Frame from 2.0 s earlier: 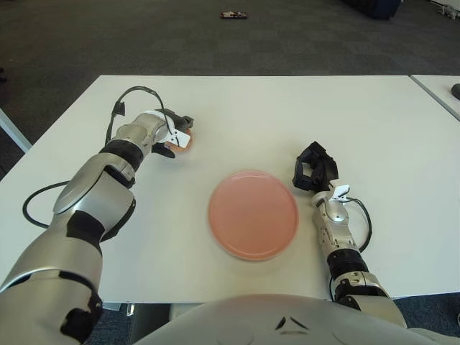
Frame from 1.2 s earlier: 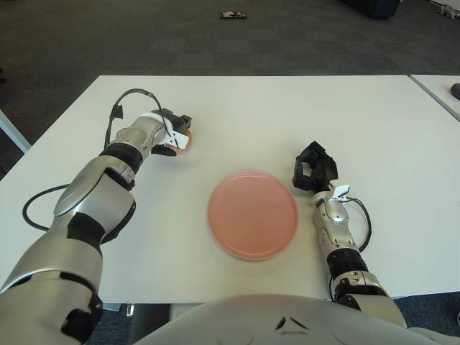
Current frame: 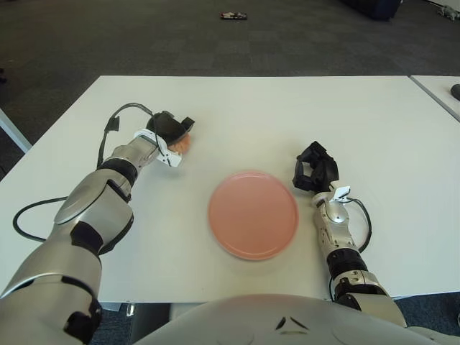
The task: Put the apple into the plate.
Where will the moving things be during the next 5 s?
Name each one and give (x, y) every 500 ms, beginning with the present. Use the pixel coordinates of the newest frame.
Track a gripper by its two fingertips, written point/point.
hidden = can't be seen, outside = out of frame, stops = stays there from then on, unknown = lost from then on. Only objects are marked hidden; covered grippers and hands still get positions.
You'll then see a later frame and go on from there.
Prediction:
red-yellow apple: (177, 141) (180, 142) (187, 121) (185, 78) (194, 59) (220, 70) (228, 103) (236, 137) (243, 166) (242, 177) (241, 194)
left gripper: (168, 154)/(189, 131) (172, 154)/(193, 132) (185, 137)/(197, 107) (189, 98)/(192, 59) (199, 80)/(201, 36) (221, 95)/(231, 46) (224, 126)/(243, 84) (227, 158)/(255, 122) (228, 185)/(264, 155) (226, 195)/(263, 167) (226, 210)/(262, 185)

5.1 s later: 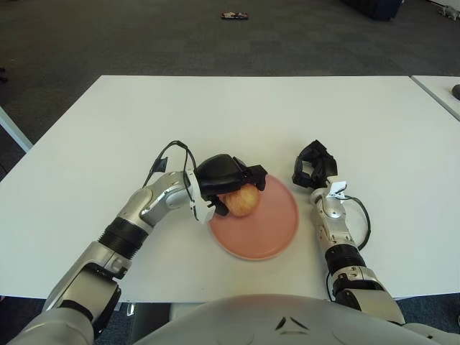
red-yellow apple: (241, 198) (252, 204) (252, 203) (252, 196) (252, 189) (254, 178) (257, 169) (258, 162) (260, 170) (261, 179) (259, 184)
left gripper: (226, 213)/(262, 189) (236, 221)/(272, 198) (236, 219)/(274, 198) (238, 214)/(272, 188) (240, 208)/(270, 178) (243, 201)/(271, 167) (248, 193)/(274, 156) (248, 186)/(274, 143) (243, 190)/(275, 146) (239, 195)/(275, 148) (235, 197)/(275, 148)

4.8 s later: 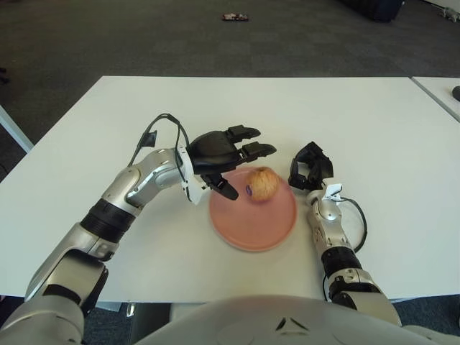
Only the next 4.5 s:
red-yellow apple: (262, 184) (253, 183) (244, 182) (255, 181) (258, 178) (248, 177) (251, 179) (261, 183) (253, 178) (247, 174)
left gripper: (236, 198)/(275, 149) (234, 196)/(274, 145) (231, 195)/(273, 141) (220, 149)/(239, 94) (199, 111)/(195, 64) (192, 126)/(182, 90) (196, 148)/(186, 118) (195, 158)/(187, 132) (194, 160)/(186, 136) (193, 161)/(185, 139)

